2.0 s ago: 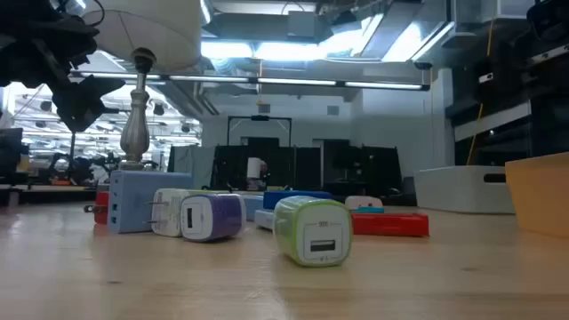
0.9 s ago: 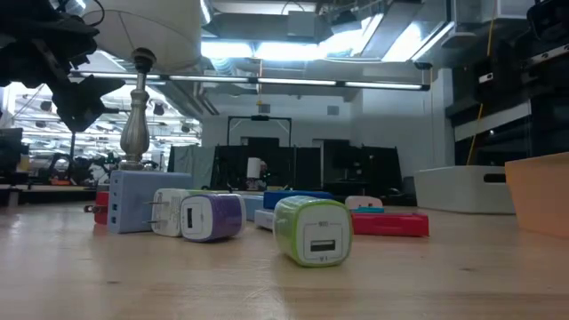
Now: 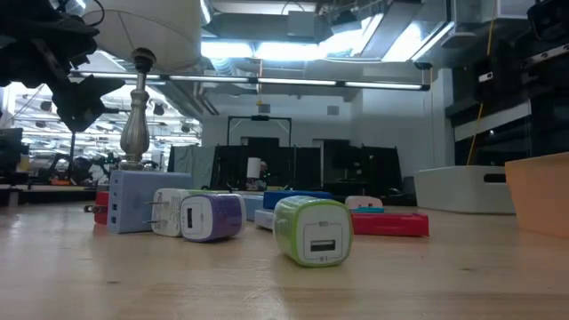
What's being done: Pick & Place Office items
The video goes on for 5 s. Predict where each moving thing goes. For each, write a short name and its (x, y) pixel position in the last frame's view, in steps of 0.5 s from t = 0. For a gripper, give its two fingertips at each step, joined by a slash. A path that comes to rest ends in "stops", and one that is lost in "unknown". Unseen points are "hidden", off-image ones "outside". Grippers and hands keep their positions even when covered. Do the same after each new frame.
robot's left gripper: (123, 86)/(99, 39) (123, 86)/(99, 39) (144, 90)/(131, 57) (148, 94)/(144, 70) (145, 99)/(150, 75) (146, 100)/(151, 75) (148, 100)/(150, 79) (169, 126)/(173, 125) (211, 169)/(218, 172) (223, 172)/(231, 179) (215, 182)/(227, 187)
robot's right gripper: (556, 13)/(495, 41) (539, 8)/(484, 37) (464, 40)/(443, 62) (444, 55)/(436, 75) (446, 47)/(437, 68) (455, 18)/(444, 40) (449, 26)/(445, 47) (447, 33)/(445, 53) (447, 33)/(445, 52) (445, 37)/(443, 56) (445, 37)/(443, 56)

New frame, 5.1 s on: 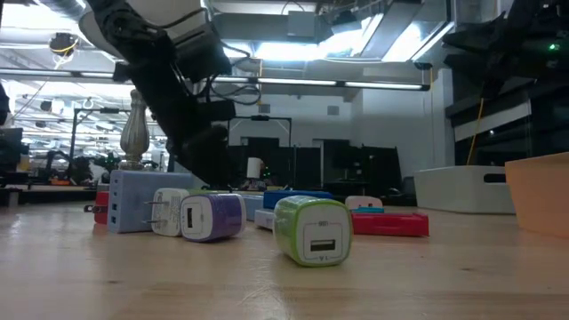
small red box: hidden hidden hidden (245, 184) (271, 157) (310, 117) (336, 103) (353, 87) (366, 22) (375, 6) (387, 6)
robot's left gripper: (214, 190)/(225, 195) (225, 197)/(237, 204) (222, 209)/(233, 213) (240, 203)/(243, 204) (272, 176)/(274, 175) (322, 104)/(324, 103) (350, 107)/(352, 106) (361, 94)/(363, 93) outside outside outside
robot's right gripper: (445, 37)/(443, 56) (446, 35)/(443, 55) (446, 35)/(443, 55) (445, 35)/(443, 55) (446, 35)/(443, 55) (451, 23)/(446, 44) outside/(453, 19) (454, 15)/(446, 36) (445, 32)/(441, 51) (418, 30)/(414, 50) (394, 22)/(389, 41)

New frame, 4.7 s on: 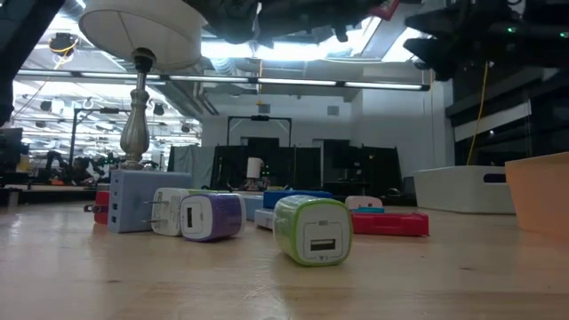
small red box: (383, 4) (390, 7) (393, 9) (395, 12) (397, 15) (397, 21) (396, 27) (396, 39) (405, 77) (413, 107) hidden
robot's left gripper: outside outside (408, 1)/outside outside outside (409, 1)/outside (401, 10)/(404, 1) (386, 52)/(392, 45) (390, 69)/(398, 64) (369, 65)/(376, 62) (349, 86)/(356, 82)
robot's right gripper: (403, 19)/(398, 39) (395, 18)/(390, 38) (394, 5)/(387, 27) (383, 12)/(378, 32) (382, 16)/(379, 28) (381, 21)/(380, 26) (380, 24)/(379, 28) (379, 68)/(380, 70) (391, 99)/(394, 100) (406, 124)/(409, 124) (444, 147)/(448, 146)

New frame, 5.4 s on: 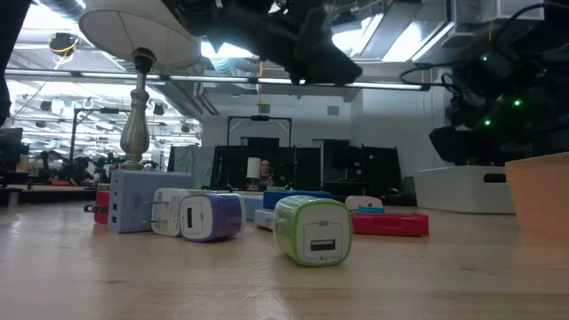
robot's left gripper: (355, 79)/(363, 74) (354, 73)/(362, 68) (345, 87)/(353, 84) (353, 94)/(358, 89) (346, 100)/(351, 94) (325, 139)/(329, 139) (320, 101)/(322, 104) (308, 92)/(314, 93) (282, 80)/(290, 81) (241, 111)/(250, 109) (233, 122)/(241, 120)
robot's right gripper: (451, 158)/(456, 157) (436, 162)/(458, 160) (410, 126)/(428, 130) (394, 94)/(407, 101) (391, 50)/(390, 65) (394, 31)/(391, 49) (374, 45)/(370, 68) (328, 15)/(322, 46) (327, 56)/(320, 79) (321, 62)/(319, 89) (338, 173)/(334, 174)

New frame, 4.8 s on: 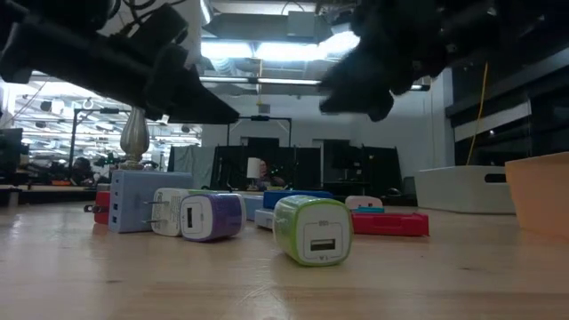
long red box: (388, 224) (388, 224) (388, 224) (388, 224) (388, 224) (385, 184) (379, 117) (374, 50) (439, 89) (476, 112) (469, 114)
robot's left gripper: (232, 121)/(240, 119) (234, 121)/(242, 119) (235, 121)/(242, 119) (235, 121)/(242, 119) (235, 122)/(242, 119) (235, 121)/(242, 119) (236, 118)/(244, 115) (237, 116)/(245, 113) (238, 115)/(245, 111) (241, 108)/(247, 103) (243, 104)/(249, 98)
robot's right gripper: (318, 99)/(317, 118) (371, 200)/(358, 203) (375, 191)/(363, 198) (381, 210)/(370, 213) (373, 240)/(367, 234) (376, 242)/(372, 239) (317, 91)/(317, 109) (370, 52)/(373, 58) (456, 92)/(464, 88) (464, 107)/(476, 106) (455, 115)/(467, 114)

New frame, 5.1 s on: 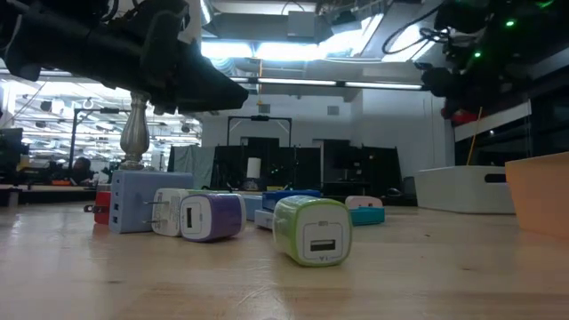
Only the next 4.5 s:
robot's right gripper: (446, 115)/(458, 114) (438, 143)/(449, 142) (433, 170)/(444, 169) (423, 164)/(445, 163) (364, 92)/(370, 103) (352, 157)/(346, 158) (354, 172)/(338, 173) (360, 190)/(337, 189) (345, 195)/(323, 192) (357, 230)/(333, 223)

